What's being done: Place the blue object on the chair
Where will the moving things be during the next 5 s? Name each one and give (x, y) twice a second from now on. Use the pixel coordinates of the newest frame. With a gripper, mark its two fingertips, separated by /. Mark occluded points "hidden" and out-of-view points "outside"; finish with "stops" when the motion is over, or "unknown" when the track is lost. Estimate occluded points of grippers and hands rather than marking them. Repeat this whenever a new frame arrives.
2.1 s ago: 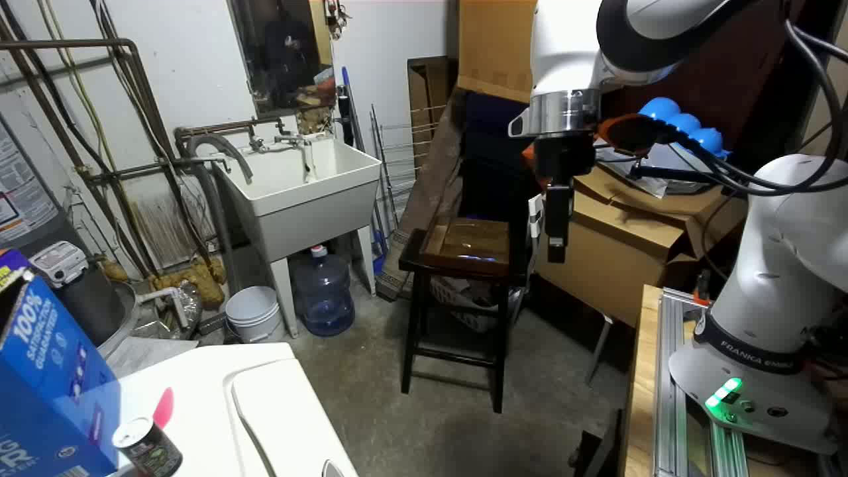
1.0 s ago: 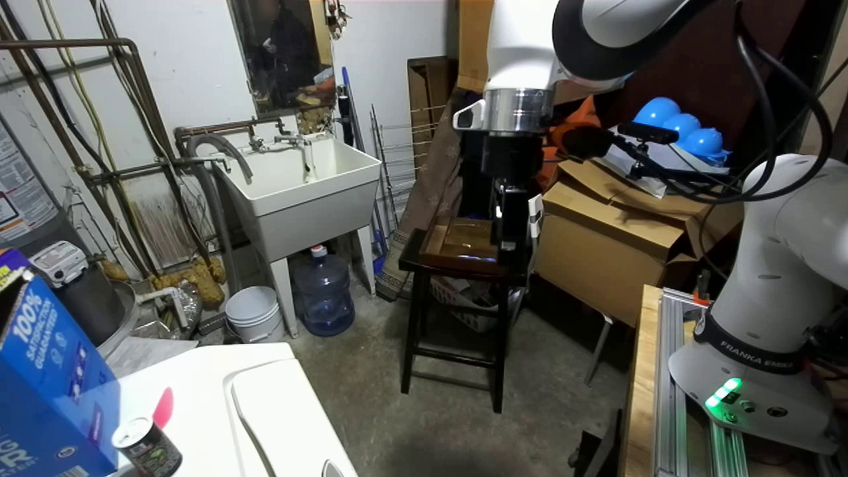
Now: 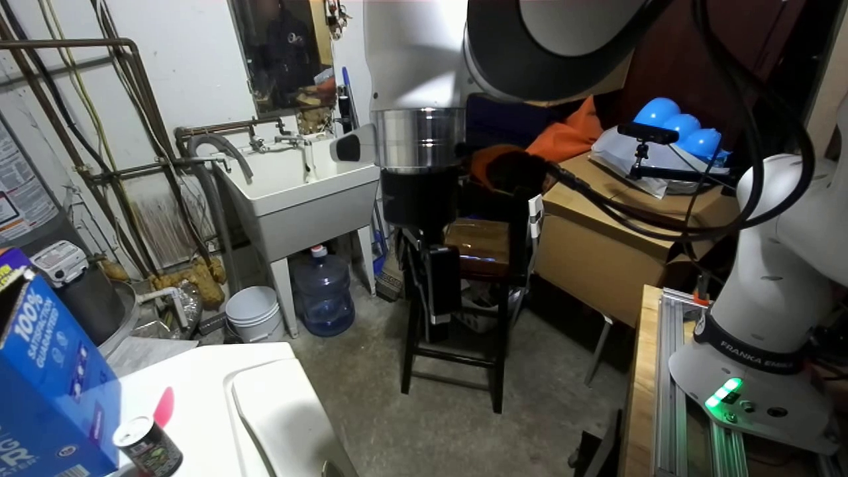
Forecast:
gripper: (413, 297)/(434, 335) (408, 298)/(430, 338) (344, 319)/(371, 363) (261, 387)/(289, 443) (231, 423)/outside (251, 394)/(255, 464) (238, 403)/(236, 476) (233, 408)/outside (214, 455)/outside outside outside

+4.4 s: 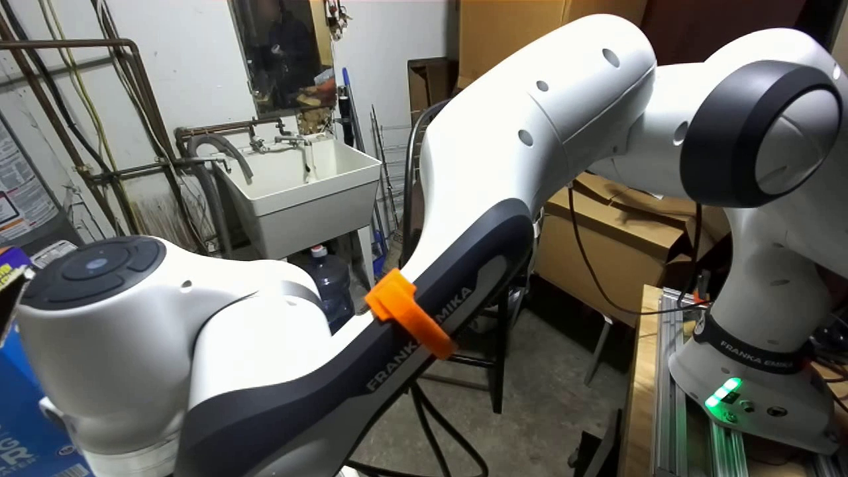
blue long-handled utensil: hidden hidden hidden hidden hidden (146, 241) (230, 244) (294, 242) (344, 236) (420, 238) (461, 245)
gripper: (193, 475)/outside outside outside outside outside (91, 304)/(86, 309) (289, 258)/(286, 262) (311, 263)/(309, 266) (372, 227)/(370, 228) (453, 240)/(451, 241) (462, 244)/(461, 245)

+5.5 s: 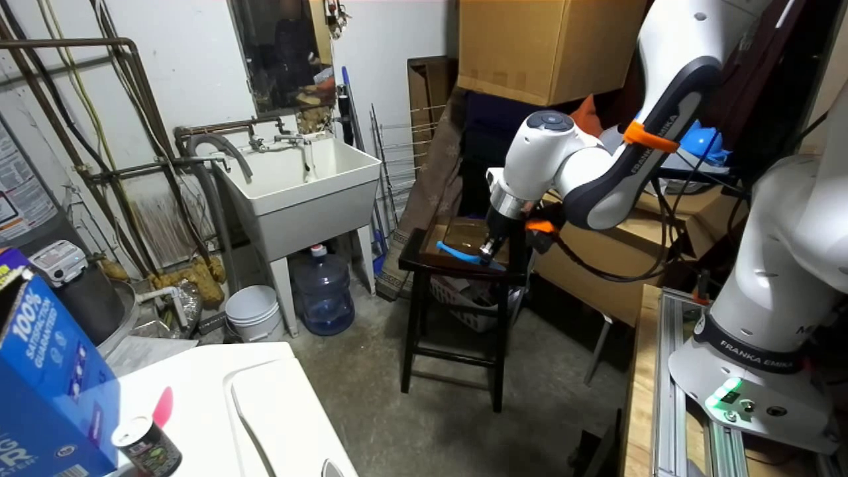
blue long-handled utensil: (470, 257) (517, 266) (515, 244) (507, 236) (498, 233) (491, 232) (483, 232) (478, 240) (472, 247) (472, 252) (473, 254)
gripper: (483, 263)/(483, 265) (535, 267)/(534, 268) (530, 246)/(529, 247) (524, 241)/(523, 242) (518, 218)/(517, 219) (509, 218)/(508, 219) (495, 228)/(495, 229) (492, 239)/(493, 240) (486, 247)/(485, 248) (484, 252)/(484, 253) (486, 255)/(486, 256)

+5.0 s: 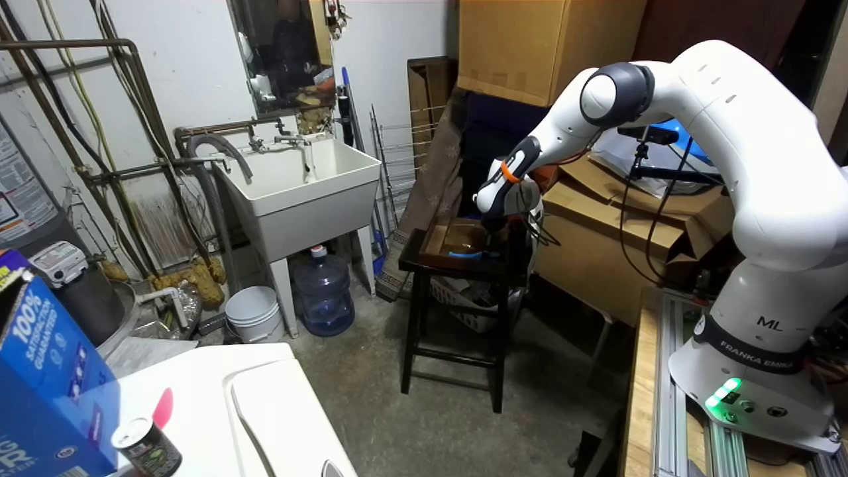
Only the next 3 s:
blue long-handled utensil: (473, 254) (474, 253) (474, 252) (472, 245) (477, 241) (480, 224) (480, 223)
gripper: (486, 255)/(486, 256) (487, 252)/(485, 259) (486, 250)/(484, 259) (482, 238)/(480, 246) (494, 246)/(492, 253) (505, 247)/(502, 255) (504, 246)/(500, 252)

